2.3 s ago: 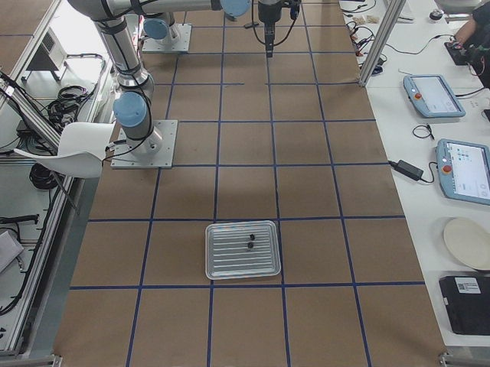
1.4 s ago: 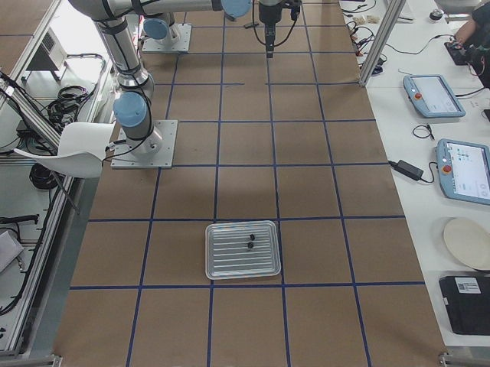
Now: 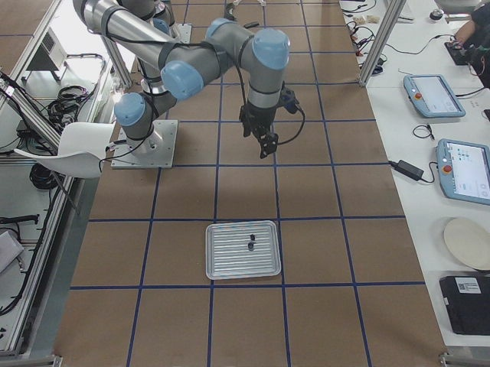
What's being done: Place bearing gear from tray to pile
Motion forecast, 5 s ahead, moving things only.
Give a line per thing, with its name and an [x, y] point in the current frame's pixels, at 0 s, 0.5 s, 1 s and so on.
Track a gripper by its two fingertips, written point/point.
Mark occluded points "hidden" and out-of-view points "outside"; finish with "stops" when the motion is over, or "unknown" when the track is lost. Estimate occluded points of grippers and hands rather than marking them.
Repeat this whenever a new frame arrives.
small black bearing gear: [252, 237] [252, 237] [252, 237] [252, 237] [252, 237] [252, 237] [253, 235] [253, 233] [256, 192] [260, 148] [264, 115]
robot's right gripper: [248, 139]/[264, 158] [252, 202]/[270, 222] [253, 224]/[270, 240] [250, 228]/[265, 242] [251, 232]/[261, 241] [249, 234]/[257, 242] [249, 236]/[255, 241] [250, 233]/[255, 238] [256, 193]/[259, 198] [258, 145]/[261, 150] [264, 106]/[264, 110]

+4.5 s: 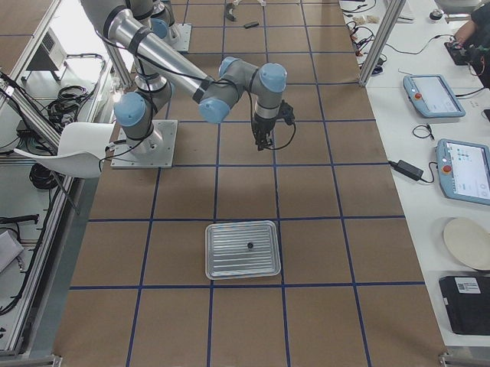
small black bearing gear: [260, 148] [264, 116] [267, 89] [266, 79] hidden hidden hidden hidden [263, 83] stops
robot's left gripper: outside outside outside outside outside [265, 16]/[267, 25] [265, 54]/[267, 65] [261, 72]/[263, 84] [260, 74]/[262, 86] stops
robot's right gripper: [258, 145]/[261, 150] [264, 106]/[264, 110] [268, 81]/[268, 85] [267, 75]/[266, 80] [270, 75]/[270, 88] [272, 103]/[275, 119] [266, 156]/[272, 176] [253, 215]/[263, 237] [245, 234]/[255, 254] [245, 238]/[254, 253] [248, 243]/[251, 248]

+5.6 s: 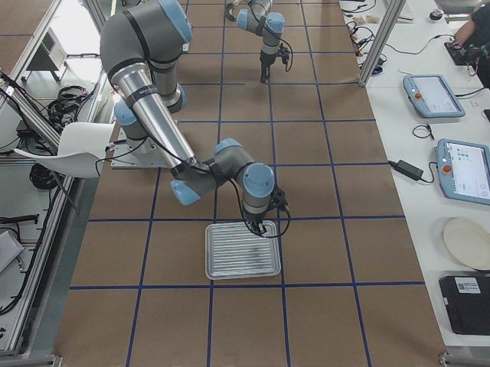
small black bearing gear: [256, 231] [258, 185] [262, 122] [263, 90] [261, 84] stops
robot's left gripper: [265, 73]/[265, 76] [268, 39]/[268, 41] [261, 15]/[261, 17] [254, 10]/[254, 12] [256, 7]/[254, 13] [266, 2]/[264, 11] [270, 14]/[268, 24] [268, 33]/[267, 43] [263, 56]/[263, 67] [263, 73]/[265, 84] [260, 79]/[262, 90]
robot's right gripper: [255, 206]/[257, 212] [256, 145]/[257, 149] [262, 102]/[261, 106] [262, 82]/[261, 86] [261, 78]/[260, 82] [268, 71]/[263, 83] [277, 68]/[272, 83] [277, 55]/[274, 69] [276, 46]/[273, 60] stops

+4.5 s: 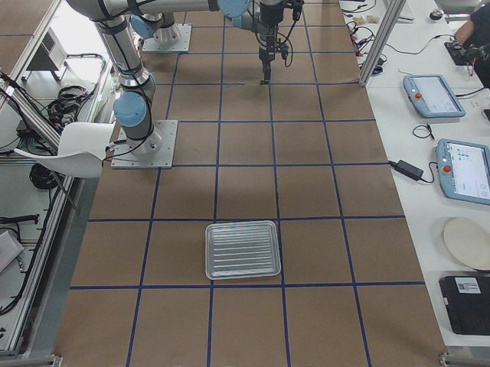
robot's left gripper: [264, 72]/[265, 84] [260, 79]/[262, 90] [261, 82]/[261, 86] [264, 72]/[265, 75] [264, 33]/[264, 36] [257, 14]/[256, 17] [256, 13]/[256, 15] [258, 15]/[257, 18] [256, 15]/[255, 17] [256, 13]/[255, 17] [262, 4]/[260, 12]

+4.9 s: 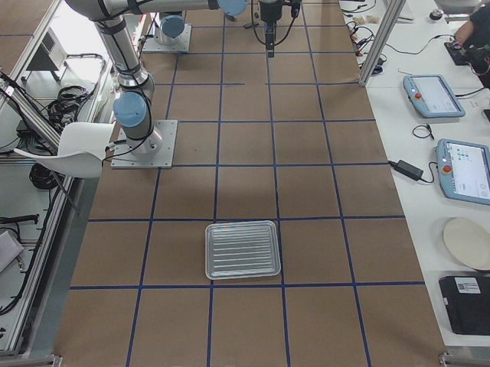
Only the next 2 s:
robot's left gripper: [260, 5]/[258, 13] [266, 1]/[265, 12] outside outside outside

